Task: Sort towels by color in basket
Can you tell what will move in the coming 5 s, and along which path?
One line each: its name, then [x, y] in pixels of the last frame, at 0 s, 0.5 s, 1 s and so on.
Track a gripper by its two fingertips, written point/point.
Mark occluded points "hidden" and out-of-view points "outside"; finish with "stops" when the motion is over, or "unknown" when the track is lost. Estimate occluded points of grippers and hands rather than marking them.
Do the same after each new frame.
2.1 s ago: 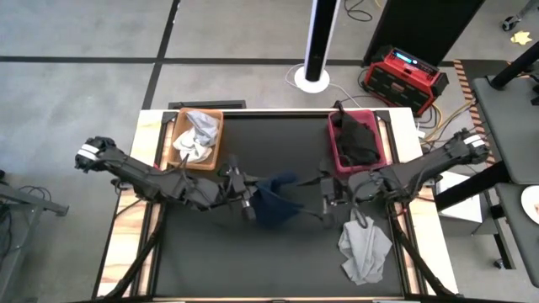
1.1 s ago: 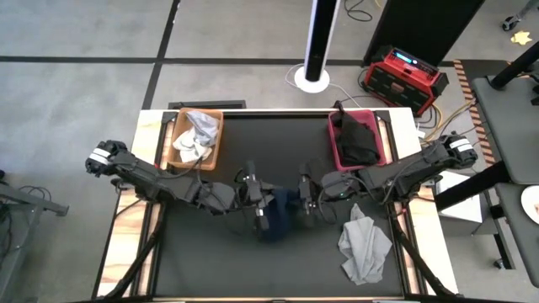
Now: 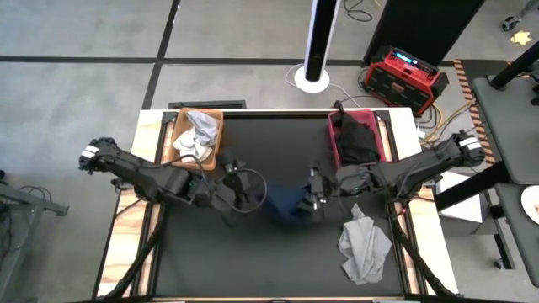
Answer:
navy blue towel: [286, 206] [287, 203] [287, 199] [287, 195] [286, 195] [286, 193] [287, 197] [289, 201] [289, 199] stops
left gripper: [257, 175]/[260, 205] [263, 176]/[266, 206] [269, 177]/[273, 208] [275, 178]/[279, 209] [265, 183]/[273, 209] [262, 174]/[271, 198] [269, 180]/[272, 205] [277, 189]/[275, 215] [278, 190]/[277, 215] [279, 190]/[278, 215] [279, 179]/[278, 207]
right gripper: [296, 202]/[296, 205] [294, 193]/[294, 196] [293, 183]/[293, 186] [291, 174]/[291, 177] stops

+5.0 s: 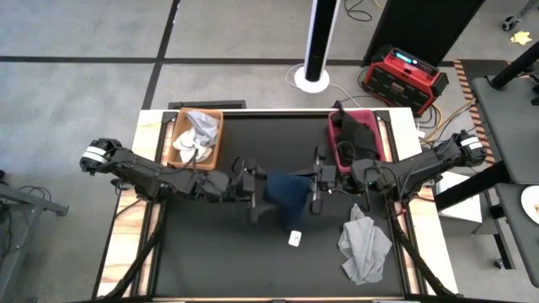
navy blue towel: [287, 196] [289, 193] [291, 193] [291, 198] [281, 195] [281, 194] [280, 192] [279, 193] [286, 187] [291, 184] [290, 188]
left gripper: [279, 179]/[278, 207] [286, 178]/[286, 205] [288, 185]/[288, 189] [287, 188]/[287, 191] [279, 183]/[279, 186] [278, 183]/[278, 186] [277, 183]/[277, 187] [276, 180]/[278, 192] [270, 174]/[269, 194] [274, 176]/[273, 200] [283, 184]/[284, 203]
right gripper: [291, 173]/[291, 176] [291, 175]/[291, 178] [291, 176]/[291, 178] [296, 174]/[294, 185] [307, 165]/[302, 184] [298, 170]/[293, 190] [288, 175]/[284, 196] [284, 183]/[282, 194] [293, 182]/[292, 186] [299, 182]/[298, 185] [298, 193]/[298, 196]

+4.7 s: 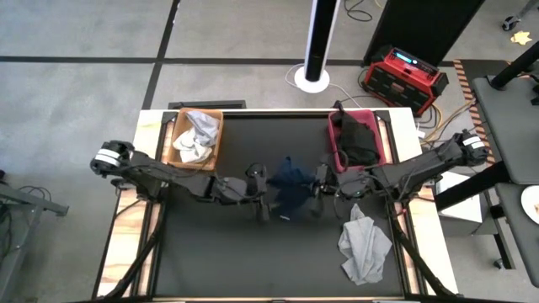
navy blue towel: [291, 185] [289, 191] [288, 196] [286, 197] [286, 199] [280, 196] [277, 192] [299, 164] [344, 120] [348, 129] [350, 138]
left gripper: [278, 179]/[280, 205] [285, 186]/[286, 202] [287, 192]/[287, 198] [286, 194]/[286, 198] [286, 195]/[286, 199] [284, 195]/[284, 199] [278, 187]/[280, 208] [260, 180]/[260, 204] [249, 174]/[250, 200] [245, 173]/[247, 198] [243, 172]/[245, 197]
right gripper: [299, 183]/[298, 187] [297, 196]/[297, 199] [298, 192]/[298, 197] [304, 180]/[304, 196] [307, 178]/[307, 200] [285, 183]/[284, 206] [279, 191]/[279, 195] [304, 168]/[304, 172] [344, 123]/[344, 127] [346, 129]/[346, 134] [348, 136]/[348, 141]

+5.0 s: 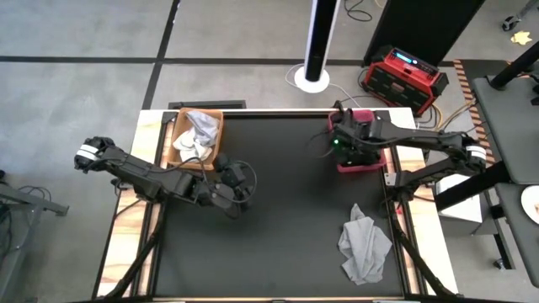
navy blue towel: [350, 138] [350, 143] [350, 146] stops
left gripper: [243, 172]/[245, 197] [243, 173]/[244, 198] [243, 173]/[244, 199] [243, 173]/[244, 199] [243, 173]/[244, 199] [243, 174]/[244, 199] [242, 176]/[244, 201] [241, 179]/[243, 204] [244, 185]/[245, 210] [251, 196]/[250, 220] [254, 207]/[251, 230]
right gripper: [348, 136]/[348, 141] [347, 138]/[347, 146] [347, 140]/[347, 150] [347, 139]/[347, 150] [347, 137]/[347, 148] [347, 142]/[347, 152] [348, 144]/[348, 153] [348, 141]/[348, 151] [348, 156]/[350, 166] [345, 196]/[353, 208] [345, 226]/[357, 239]

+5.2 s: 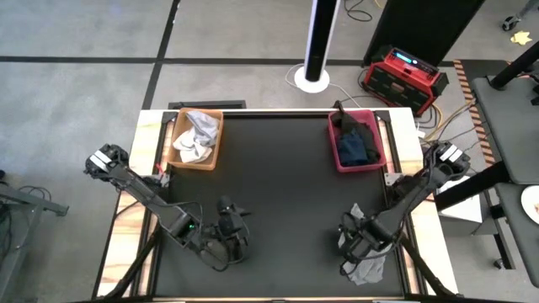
light gray towel: [364, 247] [356, 245] [335, 238] [310, 230] [285, 221] [279, 217] [273, 221] [262, 236] [262, 228] [263, 221] [269, 219]
left gripper: [253, 212]/[248, 235] [248, 216]/[247, 240] [253, 215]/[254, 239] [259, 213]/[263, 235] [265, 211]/[273, 232] [268, 219]/[274, 231] [265, 219]/[268, 224] [254, 205]/[256, 207] [261, 203]/[262, 206] [267, 202]/[269, 205] [250, 188]/[261, 201]
right gripper: [346, 232]/[360, 245] [347, 239]/[351, 244] [330, 231]/[332, 234] [308, 220]/[310, 224] [286, 209]/[287, 213] [288, 198]/[290, 203] [295, 186]/[299, 196] [300, 175]/[309, 195] [283, 186]/[289, 205] [266, 197]/[269, 215] [272, 204]/[271, 209]

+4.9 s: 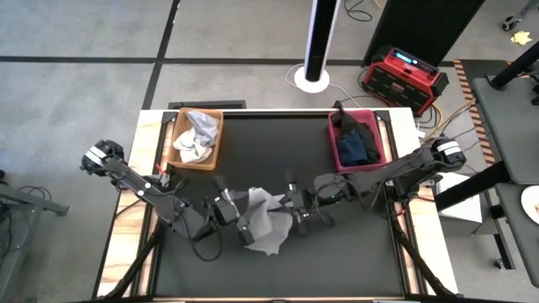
light gray towel: [267, 221] [276, 207] [278, 200] [277, 193] [277, 187] [277, 206] [272, 219] [271, 208] [274, 203] [276, 199] [278, 200]
left gripper: [253, 192]/[264, 202] [238, 172]/[246, 196] [245, 179]/[252, 199] [258, 192]/[263, 204] [271, 205]/[274, 209] [271, 211]/[272, 214] [267, 205]/[269, 208] [265, 198]/[269, 203] [255, 189]/[265, 199] [246, 180]/[262, 195] [251, 190]/[263, 210]
right gripper: [269, 205]/[269, 210] [281, 200]/[281, 203] [283, 193]/[283, 196] [283, 186]/[282, 188] [283, 178]/[282, 181] [288, 174]/[289, 184] [287, 179]/[291, 203] [277, 192]/[281, 213] [276, 191]/[278, 204] [275, 190]/[275, 195] [276, 191]/[276, 193]

